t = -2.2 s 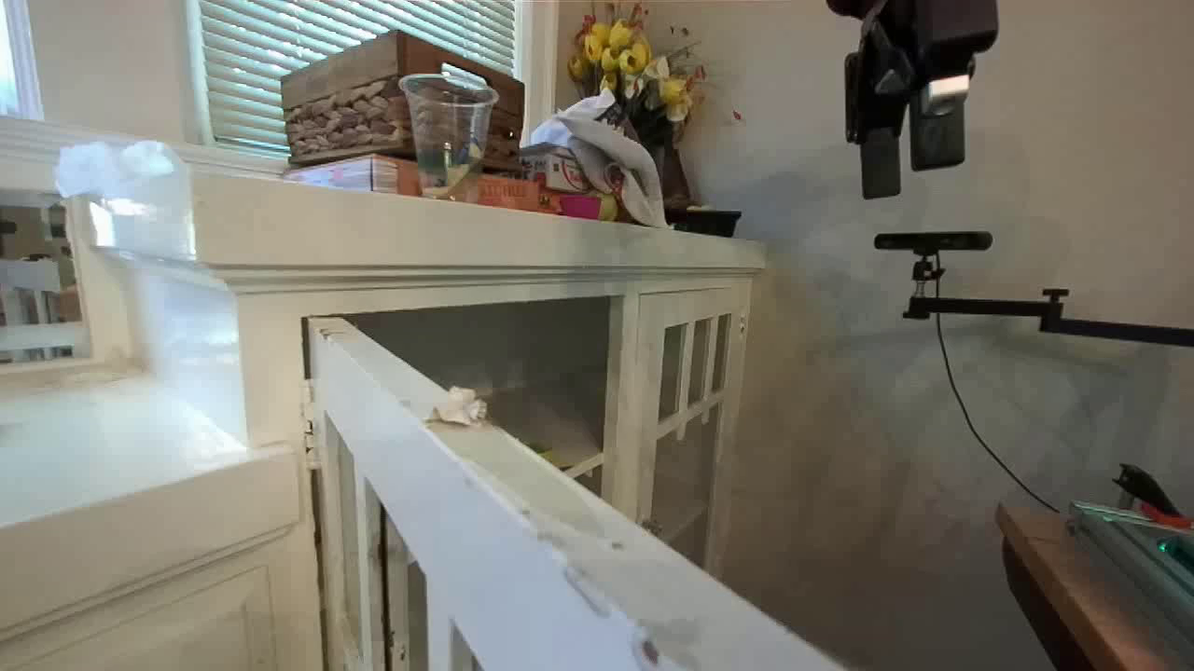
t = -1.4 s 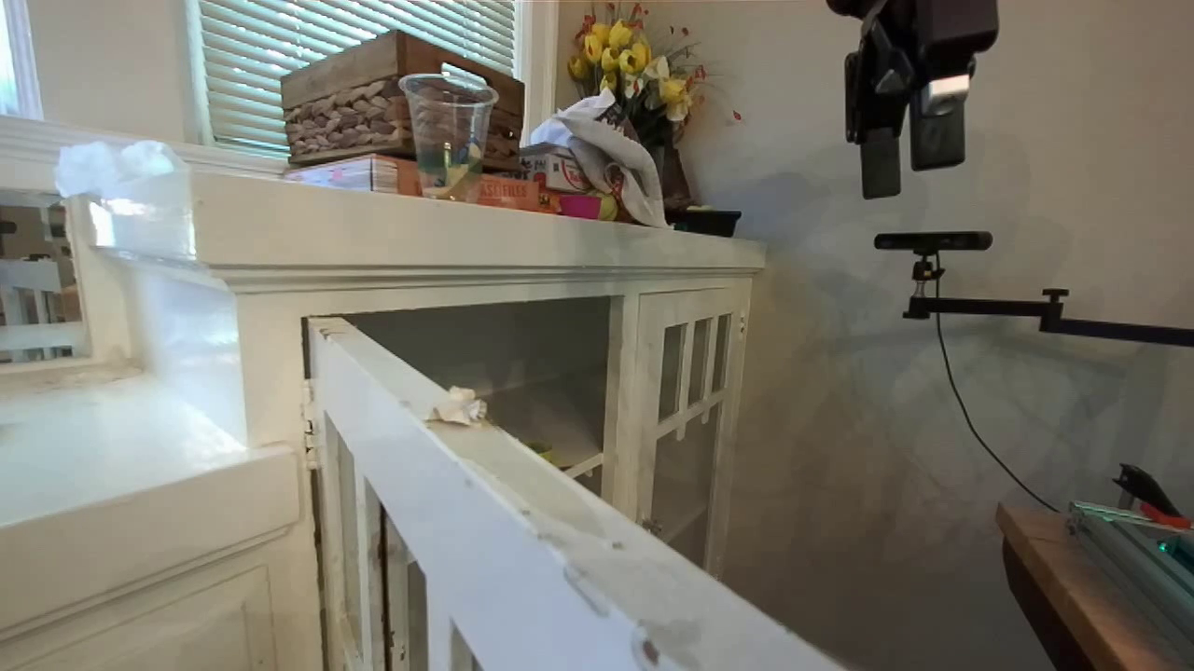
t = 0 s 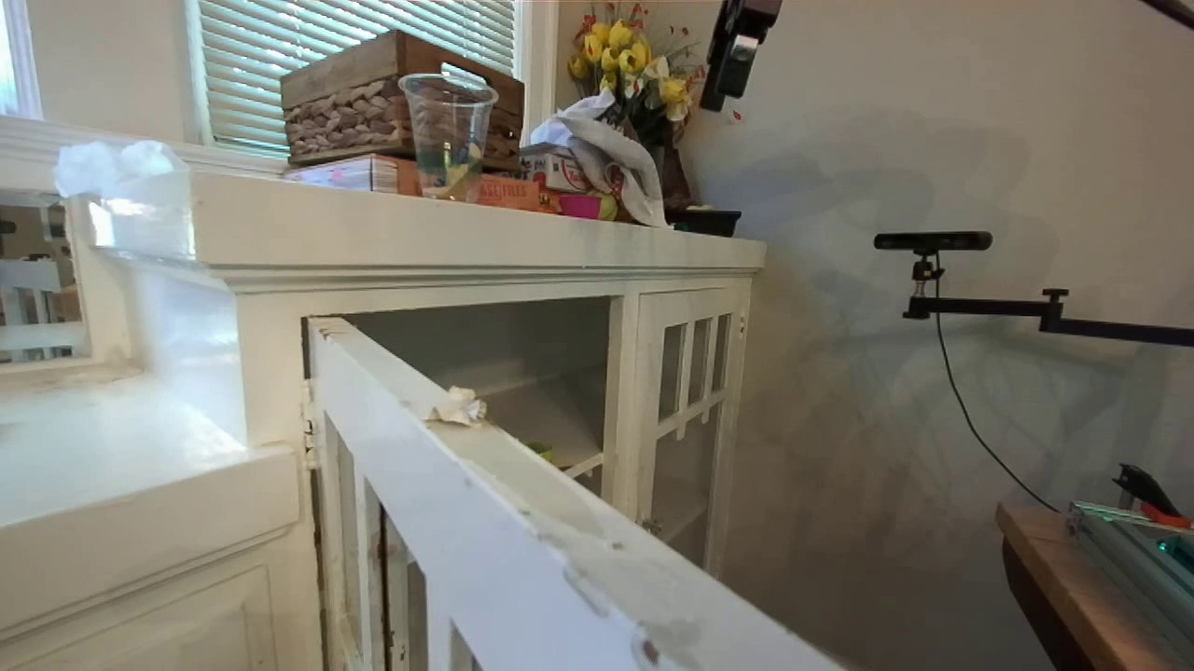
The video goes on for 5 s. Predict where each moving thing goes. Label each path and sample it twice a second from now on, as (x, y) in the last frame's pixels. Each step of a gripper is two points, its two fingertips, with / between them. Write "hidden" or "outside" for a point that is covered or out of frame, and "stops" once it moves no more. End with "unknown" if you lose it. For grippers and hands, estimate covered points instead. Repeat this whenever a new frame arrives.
white dish towel: (608, 157) (608, 157) (608, 157) (608, 157) (608, 157) (608, 157) (608, 157) (607, 157) (606, 152) (606, 139) (606, 126)
gripper: (709, 108)/(725, 96) (698, 100)/(711, 94) (654, 102)/(668, 116) (670, 92)/(668, 110) (690, 86)/(681, 106) (687, 91)/(678, 110) (666, 106)/(654, 127) (638, 122)/(626, 144) (624, 140)/(614, 158) (614, 152)/(611, 159) (617, 118)/(615, 120)

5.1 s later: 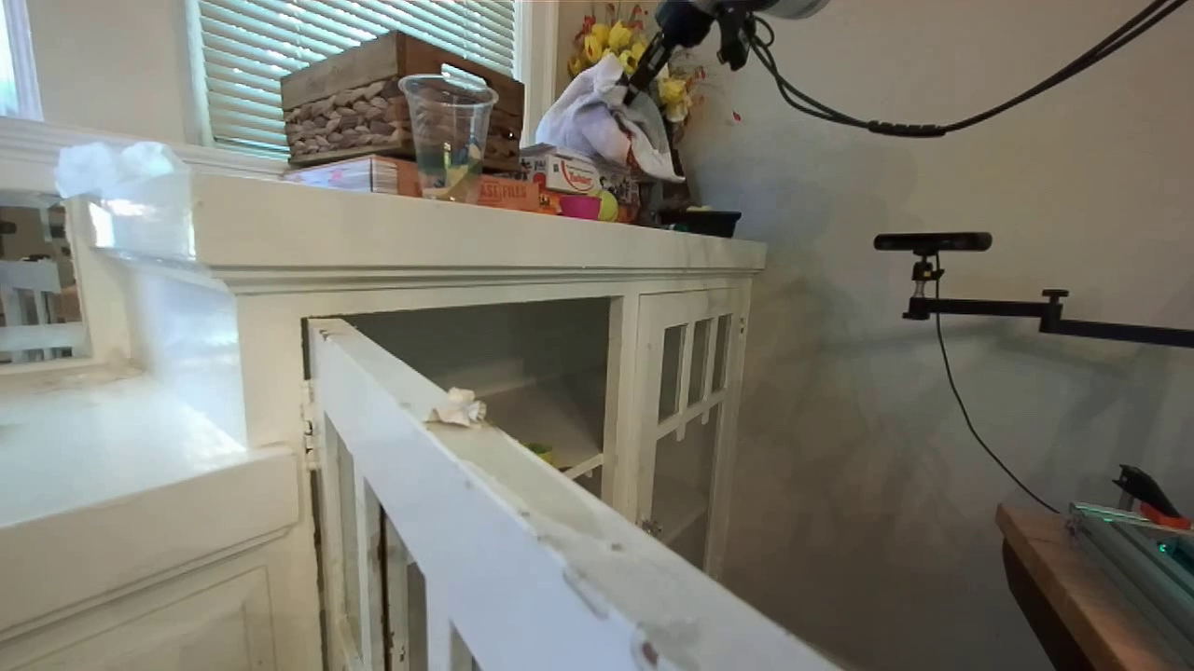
white dish towel: (606, 123) (616, 104) (626, 85) (642, 82) (648, 87) (651, 110) (676, 183) (694, 262) (678, 313) (664, 346) (650, 345)
gripper: (625, 97)/(624, 100) (657, 33)/(656, 35) outside outside outside outside (696, 27)/(700, 28) (703, 120)/(706, 122) (682, 219)/(684, 222) (666, 241)/(667, 245) (665, 252)/(665, 256)

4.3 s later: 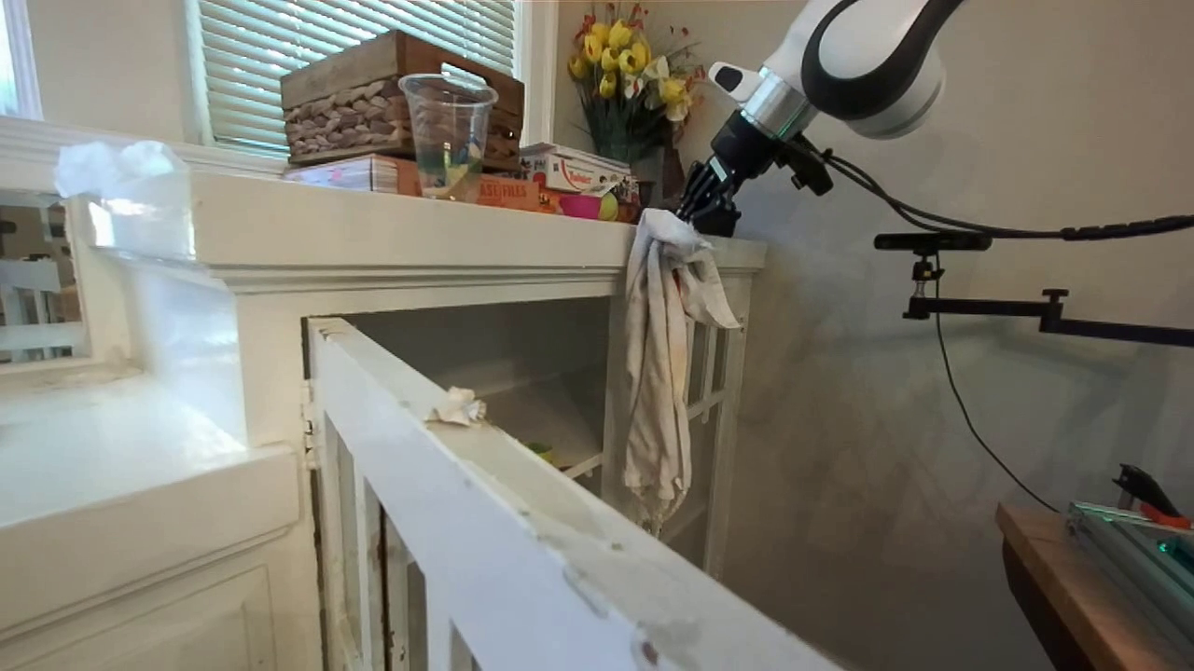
white dish towel: (668, 347) (655, 345) (641, 344) (629, 343) (618, 345) (662, 351) (701, 349) (691, 339) (671, 335) (645, 336) (624, 332)
gripper: (670, 236)/(672, 240) (666, 251)/(666, 255) (655, 247)/(656, 251) (615, 232)/(615, 236) (616, 235)/(617, 240) (681, 243)/(682, 246) (706, 244)/(706, 248) (704, 243)/(704, 247) (654, 228)/(654, 231) (635, 227)/(636, 231) (622, 226)/(623, 230)

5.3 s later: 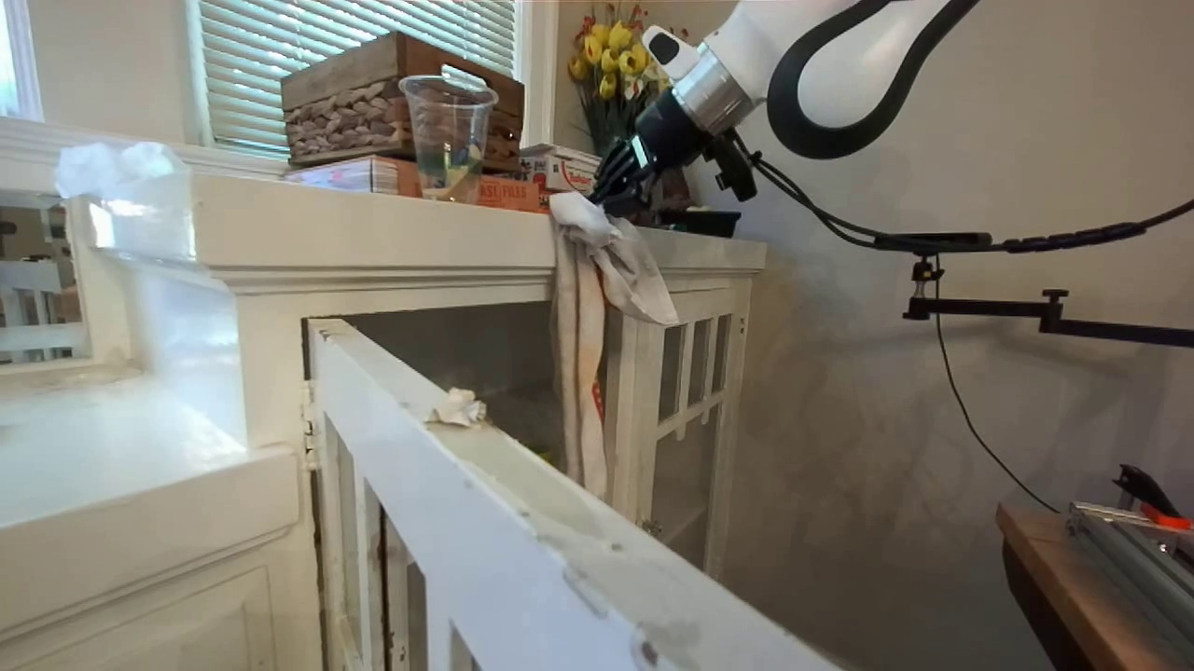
white dish towel: (595, 322) (525, 293) (531, 295) (559, 303) (610, 324) (620, 336) (653, 347) (685, 355) (724, 335) (706, 337) (688, 338)
gripper: (581, 218)/(582, 222) (511, 189)/(512, 194) (506, 190)/(507, 195) (548, 196)/(549, 200) (599, 213)/(600, 216) (621, 223)/(622, 227) (654, 232)/(655, 236) (696, 243)/(696, 246) (725, 240)/(725, 244) (703, 231)/(703, 235) (675, 229)/(674, 233)

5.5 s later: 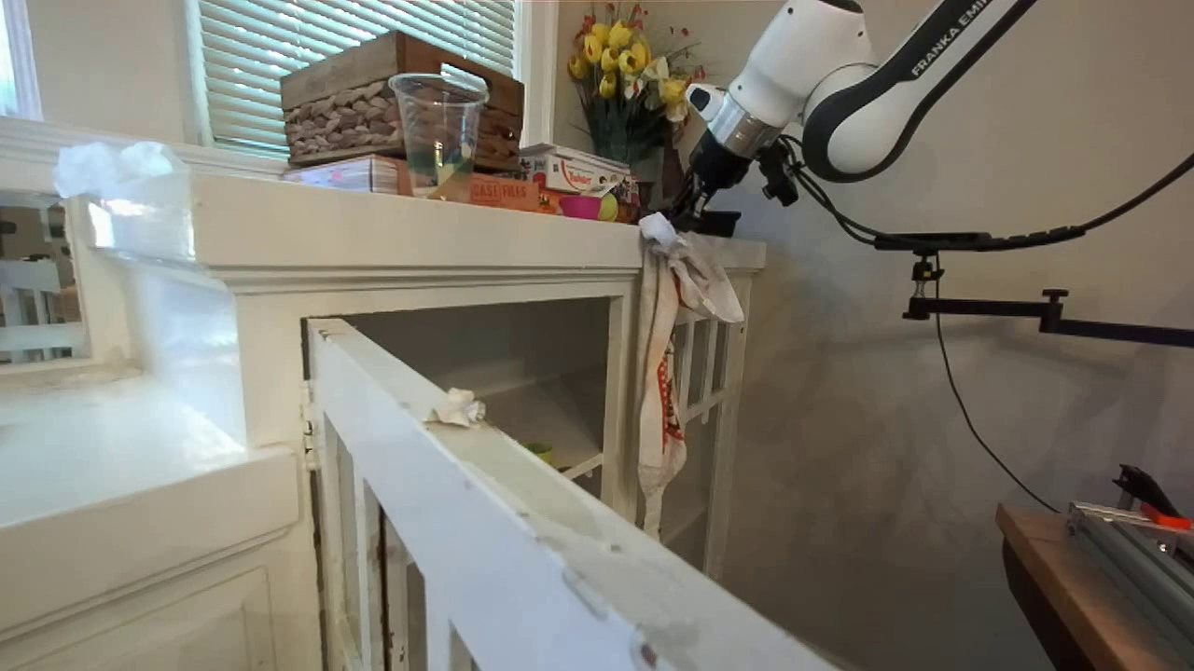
white dish towel: (672, 339) (653, 344) (630, 347) (624, 349) (648, 351) (677, 352) (686, 349) (664, 347) (621, 346) (597, 344) (593, 343)
gripper: (663, 236)/(663, 239) (649, 241)/(648, 244) (621, 242)/(621, 246) (612, 242)/(613, 246) (659, 238)/(659, 241) (683, 228)/(683, 232) (675, 234)/(675, 238) (657, 235)/(657, 239) (611, 240)/(612, 245) (583, 234)/(585, 238) (582, 233)/(583, 238)

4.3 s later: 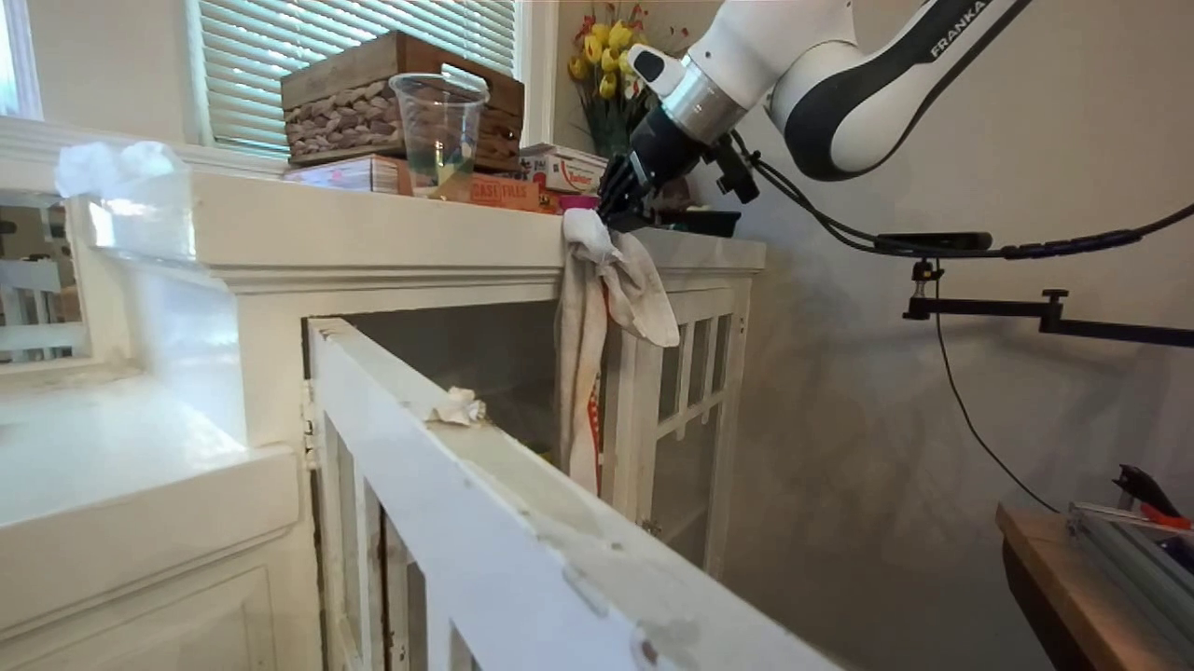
white dish towel: (599, 345) (592, 343) (599, 344) (627, 349) (625, 353) (648, 310) (680, 250) (692, 181) (687, 145) (659, 82) (619, 57)
gripper: (588, 235)/(589, 240) (582, 233)/(583, 238) (588, 235)/(589, 240) (623, 242)/(624, 246) (628, 247)/(629, 251) (623, 258)/(625, 262) (680, 178)/(683, 180) (715, 55)/(718, 56) outside outside outside

